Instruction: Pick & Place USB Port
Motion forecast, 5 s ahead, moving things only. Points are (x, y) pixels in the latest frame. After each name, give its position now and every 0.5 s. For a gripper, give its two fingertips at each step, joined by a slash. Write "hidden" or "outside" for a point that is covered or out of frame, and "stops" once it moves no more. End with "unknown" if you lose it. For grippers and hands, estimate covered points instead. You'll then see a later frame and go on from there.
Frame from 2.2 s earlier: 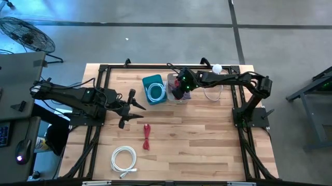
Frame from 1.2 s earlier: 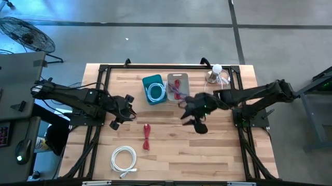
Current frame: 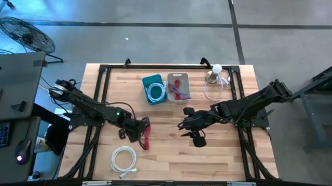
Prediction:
red bundled cable: (147, 137) (147, 137) (147, 137) (147, 137) (147, 137) (147, 131) (152, 126) (159, 124) (162, 126) (165, 127) (168, 126)
robot's left gripper: (144, 131)/(139, 133) (146, 136)/(141, 138) (148, 137)/(143, 138) (148, 136)/(143, 138) (146, 136)/(144, 137) (149, 131)/(148, 132) (151, 125)/(151, 125) (159, 122)/(159, 123) (163, 124)/(162, 125) (166, 125)/(166, 125) (169, 125)/(169, 125)
robot's right gripper: (181, 136)/(180, 131) (181, 137)/(179, 131) (181, 137)/(179, 131) (181, 137)/(179, 131) (180, 137)/(179, 132) (180, 136)/(178, 131) (184, 139)/(182, 133) (179, 132)/(178, 126) (173, 131)/(172, 125) (169, 136)/(168, 130) (166, 132)/(166, 131)

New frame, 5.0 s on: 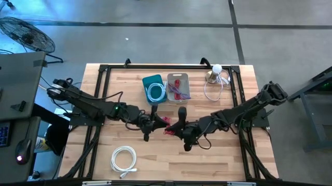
red bundled cable: (168, 126) (171, 121) (183, 104) (188, 86) (179, 84) (179, 92) (177, 92) stops
robot's left gripper: (169, 125)/(169, 125) (169, 120)/(168, 124) (162, 114)/(160, 119) (157, 114)/(156, 119) (154, 114)/(153, 118) (154, 114)/(152, 118) (153, 115)/(152, 119) (151, 113)/(149, 117) (138, 103)/(138, 107) (129, 106)/(128, 111) (118, 131)/(116, 135)
robot's right gripper: (166, 132)/(166, 131) (166, 124)/(166, 123) (183, 105)/(183, 104) (184, 84)/(185, 84) (176, 82)/(176, 82) (176, 85)/(176, 85) (177, 85)/(179, 83) (173, 95)/(175, 91) (174, 119)/(171, 113) (184, 131)/(181, 123) (187, 137)/(185, 128)

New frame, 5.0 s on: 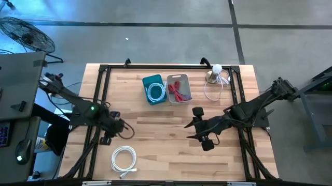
white coiled cable: (124, 161) (124, 161) (124, 161) (124, 161) (124, 161) (124, 160) (124, 158) (124, 157) (137, 147) (144, 122) (143, 105)
robot's left gripper: (118, 131)/(116, 135) (126, 143)/(124, 147) (128, 144)/(125, 151) (128, 143)/(126, 150) (127, 143)/(125, 150) (128, 144)/(125, 151) (128, 143)/(126, 150) (128, 143)/(128, 143) (140, 135)/(140, 135) (142, 111)/(142, 111) (141, 93)/(141, 93)
robot's right gripper: (187, 137)/(185, 128) (188, 139)/(186, 130) (189, 141)/(186, 132) (187, 144)/(185, 135) stops

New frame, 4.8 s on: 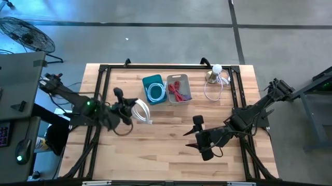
white coiled cable: (141, 111) (146, 97) (148, 92) (149, 91) (151, 90) (154, 91) stops
robot's left gripper: (138, 99)/(138, 99) (146, 83)/(146, 84) (147, 80)/(147, 80) (151, 81)/(151, 82) (152, 78)/(152, 78) (153, 80)/(153, 82) (154, 77)/(153, 84) (150, 79)/(148, 87) (148, 87)/(146, 95) (150, 99)/(148, 107) (150, 99)/(148, 107)
robot's right gripper: (186, 145)/(184, 136) (186, 145)/(184, 136) (187, 140)/(186, 131) (190, 132)/(188, 123) (190, 131)/(189, 122) (188, 128)/(187, 119) (189, 127)/(188, 118) (214, 98)/(214, 89) (213, 97)/(214, 88) (207, 102)/(207, 95) (207, 105)/(206, 97)

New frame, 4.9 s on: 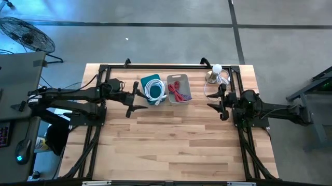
robot's left gripper: (150, 99)/(148, 107) (150, 100)/(148, 108) (150, 100)/(148, 108) (151, 100)/(149, 108) (150, 111)/(146, 118) (140, 118)/(135, 124) (126, 108)/(125, 116) (124, 112)/(122, 120) (128, 116)/(126, 123) stops

